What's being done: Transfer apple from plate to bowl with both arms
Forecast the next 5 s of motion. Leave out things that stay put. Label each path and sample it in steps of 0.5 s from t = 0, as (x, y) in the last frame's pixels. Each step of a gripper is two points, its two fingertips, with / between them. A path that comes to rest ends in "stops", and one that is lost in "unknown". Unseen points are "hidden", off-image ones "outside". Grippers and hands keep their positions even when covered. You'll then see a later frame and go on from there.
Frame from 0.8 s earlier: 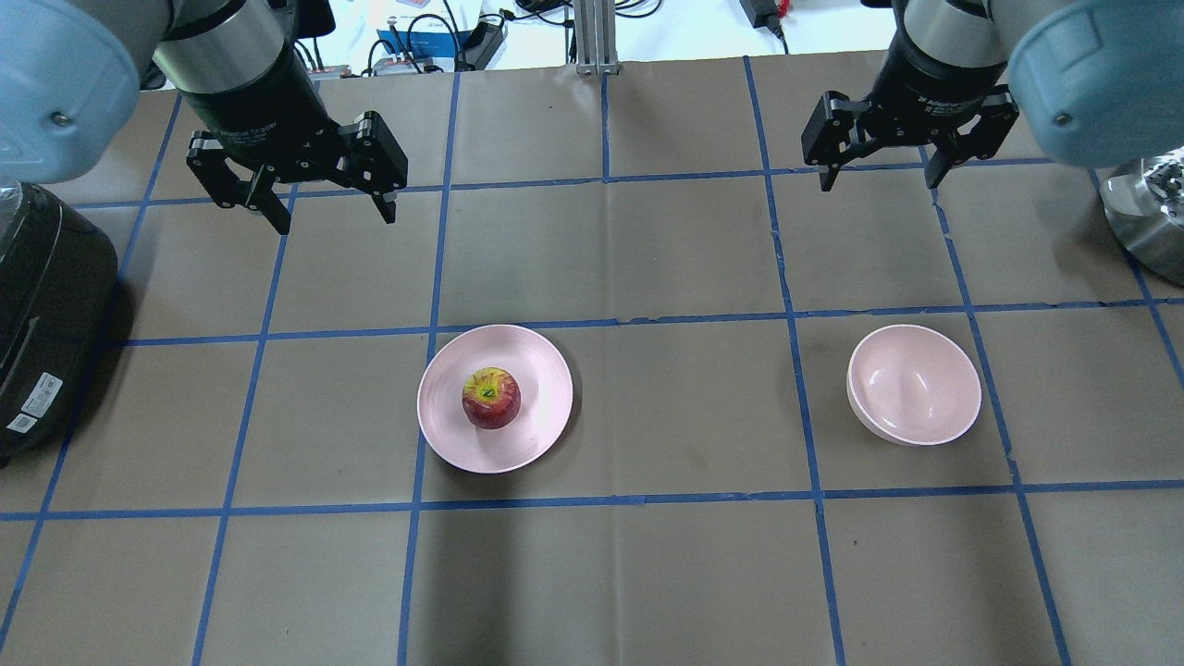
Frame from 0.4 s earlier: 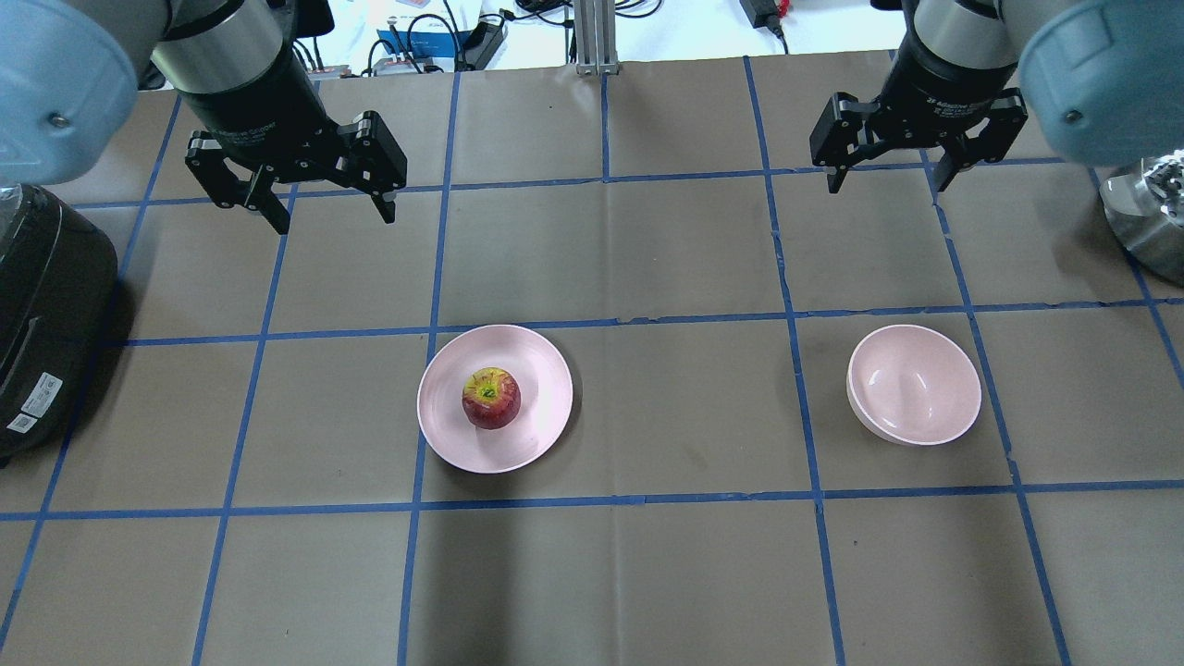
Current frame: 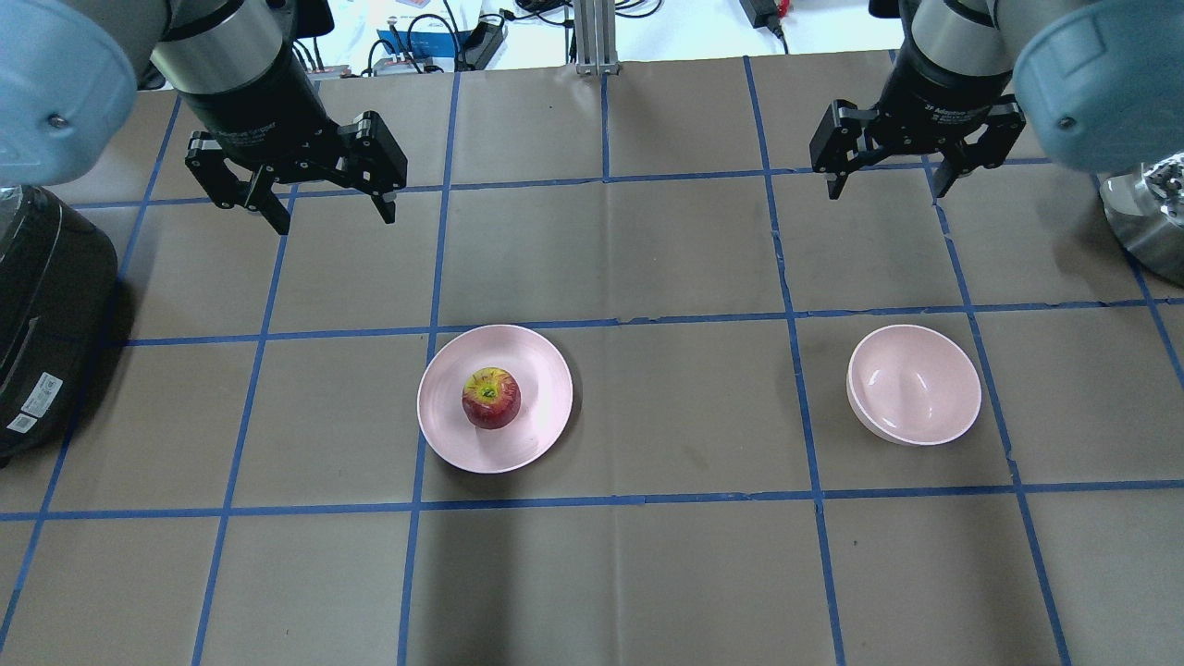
red apple: (490, 398) (490, 398) (490, 398) (490, 398) (490, 398) (490, 398) (490, 398) (494, 398) (486, 385) (486, 347) (575, 338)
pink bowl: (914, 385) (914, 385) (914, 385) (914, 385) (912, 384) (876, 365) (840, 346) (745, 353) (726, 366) stops
robot's left gripper: (291, 227)/(388, 216) (294, 229)/(389, 219) (295, 231)/(391, 221) (330, 256)/(422, 243) (407, 340)/(489, 328) (454, 402)/(526, 392) (457, 406)/(526, 399) (463, 396)/(527, 392) (463, 382)/(514, 381) (460, 346)/(517, 341) (521, 331)/(581, 317)
robot's right gripper: (837, 191)/(933, 191) (898, 255)/(987, 256) (927, 317)/(1007, 319) (934, 368)/(1006, 370) (946, 387)/(992, 389) (959, 385)/(962, 385) (904, 354)/(907, 354) (800, 358)/(803, 359) (777, 373)/(781, 374) (762, 339)/(808, 345) (808, 213)/(891, 219)

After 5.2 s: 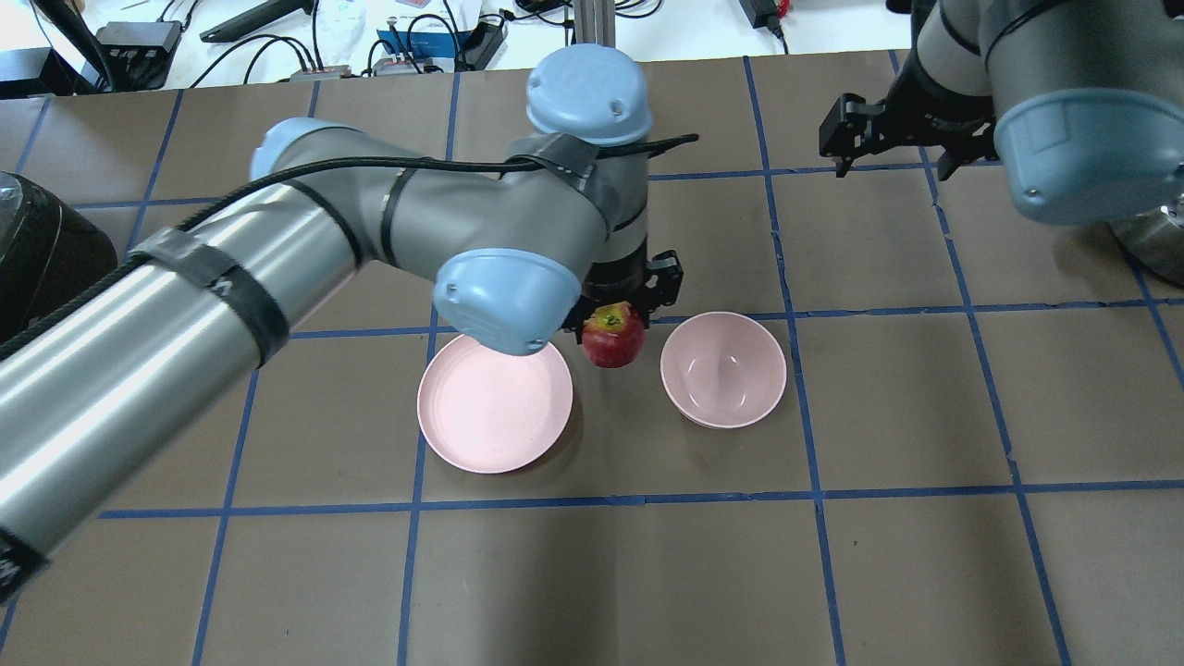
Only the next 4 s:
red apple: (612, 335) (707, 347) (734, 367) stops
robot's left gripper: (578, 334)/(637, 321) (676, 347)/(733, 337) (703, 363)/(756, 354) (692, 362)/(765, 351) (597, 311)/(680, 296) (385, 276)/(480, 264) (318, 274)/(414, 265) stops
robot's right gripper: (842, 170)/(934, 174) (870, 139)/(972, 141) (920, 149)/(1026, 140) (940, 163)/(1047, 154) (889, 195)/(986, 191) (825, 268)/(909, 272) (828, 248)/(913, 251) (856, 190)/(952, 194) (841, 186)/(939, 192)

